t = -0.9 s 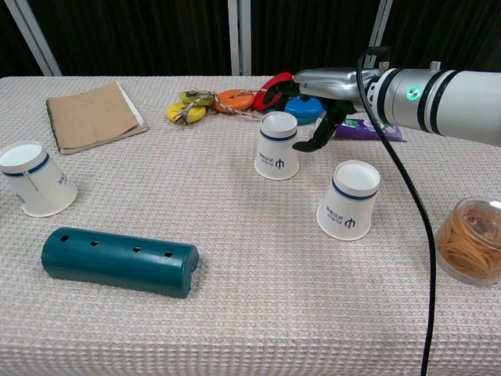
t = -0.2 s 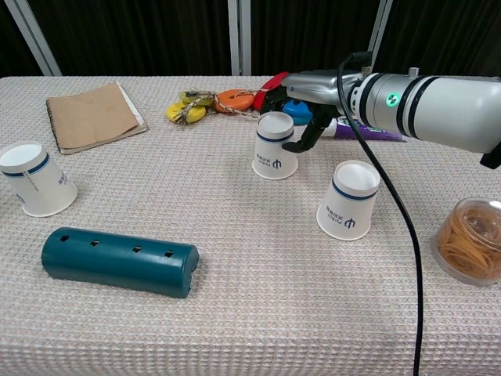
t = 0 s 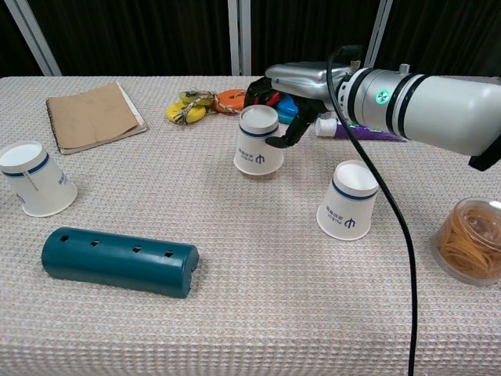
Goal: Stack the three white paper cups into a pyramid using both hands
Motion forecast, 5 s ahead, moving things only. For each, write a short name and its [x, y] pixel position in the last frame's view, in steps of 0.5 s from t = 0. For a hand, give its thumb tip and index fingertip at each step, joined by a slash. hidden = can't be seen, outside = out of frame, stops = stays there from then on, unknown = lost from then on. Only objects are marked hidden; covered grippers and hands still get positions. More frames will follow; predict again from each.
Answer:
white paper cup with blue stripe: [259, 140] [209, 157] [199, 159] [199, 159] [199, 159] [199, 159] [199, 159] [198, 158] [196, 157] [202, 160] [202, 160]
white paper cup with blue stripe: [38, 179] [38, 179] [38, 179] [38, 179] [40, 178] [75, 163] [134, 148] [150, 156] stops
left robot hand: outside outside outside outside [21, 187]/[51, 136] [59, 170]/[77, 128] [121, 153]/[137, 114] [137, 161]/[154, 123] [139, 163]/[157, 125] [132, 165]/[156, 121] [104, 147]/[127, 102]
right robot hand: [266, 141]/[246, 108] [213, 159]/[192, 125] [251, 135]/[214, 72] [389, 106]/[359, 33] [476, 92]/[451, 16] [485, 96]/[460, 25] [495, 95]/[469, 26] [499, 98]/[474, 29] [499, 99]/[474, 31] [496, 108]/[469, 41] [469, 149]/[432, 84]

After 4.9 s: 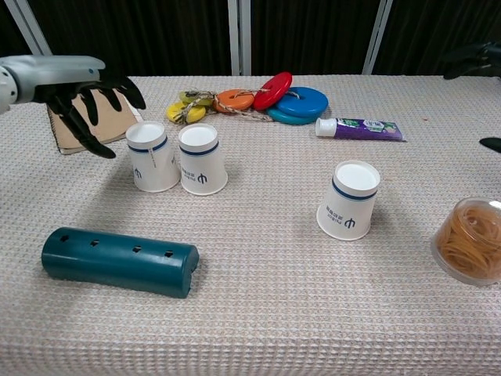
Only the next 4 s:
white paper cup with blue stripe: [349, 201] [349, 201] [349, 201] [341, 175] [243, 102] [190, 96] [170, 104] stops
left robot hand: [114, 156]/[143, 107] [61, 113]/[62, 80] [20, 81]/[1, 60] outside outside outside outside outside outside
right robot hand: [481, 142]/[445, 76] [424, 178]/[380, 115] [374, 208]/[325, 151] [356, 181]/[320, 142] [252, 102]/[220, 55] [192, 95]/[162, 53] [168, 103]/[138, 67] [165, 104]/[134, 68] [165, 99]/[127, 64]

